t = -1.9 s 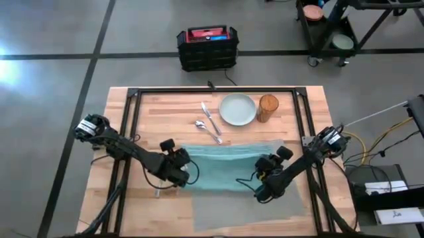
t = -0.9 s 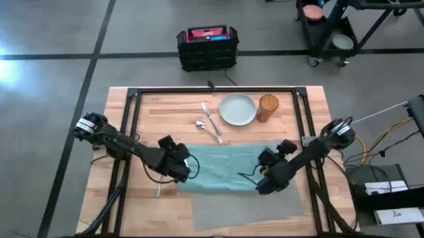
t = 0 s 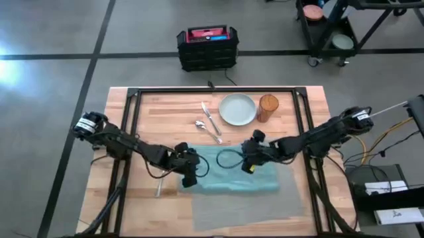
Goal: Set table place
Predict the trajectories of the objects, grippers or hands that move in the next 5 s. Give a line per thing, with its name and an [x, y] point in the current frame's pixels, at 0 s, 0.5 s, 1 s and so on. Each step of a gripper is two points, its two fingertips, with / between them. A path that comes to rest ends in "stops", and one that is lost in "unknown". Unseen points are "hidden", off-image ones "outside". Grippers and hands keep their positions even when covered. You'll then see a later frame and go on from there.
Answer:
left gripper: [185, 174]/[187, 163] [184, 175]/[186, 165] [189, 176]/[190, 164] [186, 177]/[188, 165] [184, 178]/[187, 166] [184, 179]/[186, 167] [184, 180]/[186, 168] [184, 180]/[186, 168] [184, 180]/[186, 168] [184, 178]/[186, 170] [184, 175]/[185, 172]
right gripper: [244, 164]/[248, 153] [242, 166]/[244, 155] [254, 176]/[253, 164] [261, 178]/[261, 165] [266, 178]/[266, 166] [267, 178]/[267, 166] [267, 175]/[267, 163] [268, 176]/[268, 164] [269, 177]/[268, 166] [270, 175]/[269, 168] [271, 173]/[270, 170]

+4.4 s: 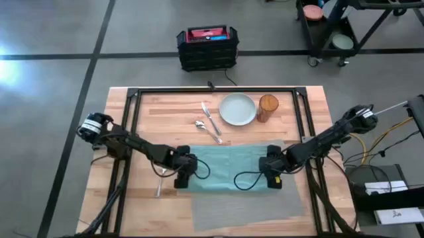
teal cloth napkin: [229, 169] [229, 169] [229, 169] [229, 168] [229, 166] [230, 162] [231, 171] [234, 188] [235, 199] [234, 192] [235, 190]
left gripper: [184, 178]/[186, 169] [184, 175]/[185, 172] [184, 175]/[185, 172] [184, 171]/[184, 169] [183, 168]/[184, 165] [180, 160]/[181, 158] [181, 168]/[182, 165] [183, 186]/[184, 183] [185, 195]/[186, 193] [183, 184]/[184, 181] [189, 186]/[190, 181]
right gripper: [270, 176]/[269, 167] [271, 173]/[270, 171] [272, 173]/[271, 170] [272, 171]/[272, 168] [273, 169]/[272, 166] [275, 161]/[274, 158] [277, 166]/[276, 163] [279, 179]/[278, 177] [279, 187]/[279, 184] [278, 179]/[277, 177] [275, 185]/[274, 179]

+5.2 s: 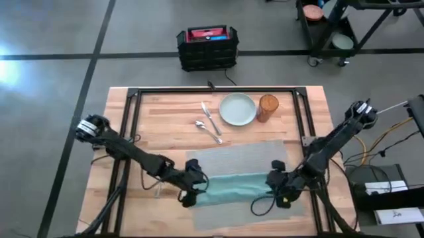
gray placemat: [242, 184] [242, 185] [240, 185] [237, 185] [235, 185] [234, 186] [233, 186] [233, 186] [233, 186] [235, 187] [236, 188]
left gripper: [194, 188]/[195, 182] [193, 194]/[194, 186] [190, 194]/[191, 186] [191, 191]/[192, 183] [194, 193]/[194, 185] [195, 193]/[195, 185] [195, 193]/[196, 185] [195, 193]/[196, 185] [202, 194]/[203, 186] [203, 196]/[204, 188] [208, 197]/[210, 189]
right gripper: [272, 188]/[271, 181] [273, 194]/[272, 184] [281, 191]/[280, 181] [278, 190]/[280, 179] [275, 191]/[277, 180] [274, 191]/[277, 180] [275, 193]/[277, 182] [277, 197]/[279, 186] [265, 200]/[266, 190] [261, 203]/[262, 195] [262, 200]/[262, 193]

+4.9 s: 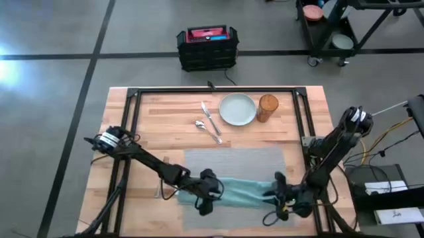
left gripper: [205, 196]/[207, 188] [221, 201]/[222, 193] [223, 202]/[225, 194] [230, 195]/[231, 188] [232, 192]/[233, 185] [232, 190]/[233, 182] [232, 188]/[233, 180] [233, 188]/[233, 180] [231, 189]/[231, 181] [225, 193]/[225, 185] [222, 197]/[222, 190]
right gripper: [262, 201]/[262, 194] [260, 194]/[260, 189] [262, 190]/[262, 186] [261, 202]/[262, 199] [263, 207]/[263, 204] [265, 209]/[266, 206] [267, 210]/[268, 208] [259, 201]/[260, 199] [264, 203]/[265, 201] [276, 195]/[276, 192] [274, 197]/[274, 195]

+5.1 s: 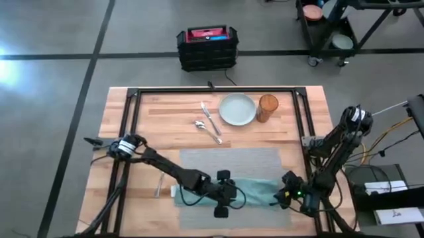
teal cloth napkin: [227, 192] [225, 192] [225, 192] [221, 192] [218, 192] [217, 192] [217, 192] [217, 192] [221, 192] [231, 192] [230, 192]
gray placemat: [233, 188] [231, 188] [231, 188] [227, 187] [224, 186] [224, 186] [223, 186] [223, 186] [223, 186] [227, 186] [231, 186]
left gripper: [221, 198]/[222, 190] [227, 194]/[229, 187] [229, 193]/[231, 186] [229, 193]/[231, 186] [229, 193]/[231, 186] [229, 193]/[231, 186] [229, 193]/[231, 186] [229, 193]/[230, 186] [227, 192]/[228, 184] [221, 195]/[222, 188] [220, 196]/[221, 189]
right gripper: [274, 197]/[274, 195] [272, 196]/[272, 194] [268, 196]/[268, 194] [266, 197]/[265, 191] [263, 198]/[262, 190] [261, 200]/[260, 192] [259, 202]/[258, 193] [259, 199]/[258, 192] [264, 191]/[264, 188] [278, 186]/[278, 184] [266, 187]/[266, 184]

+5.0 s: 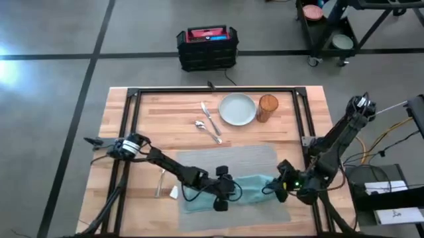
teal cloth napkin: [230, 192] [223, 194] [216, 195] [212, 196] [210, 197] stops
left gripper: [220, 196]/[221, 189] [208, 198]/[208, 191] [196, 201]/[196, 192] [190, 201]/[190, 192] [189, 199]/[188, 190] [187, 198]/[185, 188] [189, 199]/[187, 191] [190, 200]/[188, 193] [188, 200]/[186, 193] [187, 202]/[185, 196] [188, 206]/[186, 199]
right gripper: [266, 187]/[266, 184] [245, 190]/[245, 187] [223, 193]/[223, 190] [211, 195]/[211, 193] [205, 198]/[205, 195] [199, 200]/[199, 198] [214, 197]/[214, 194] [224, 195]/[225, 191] [221, 195]/[221, 192] stops

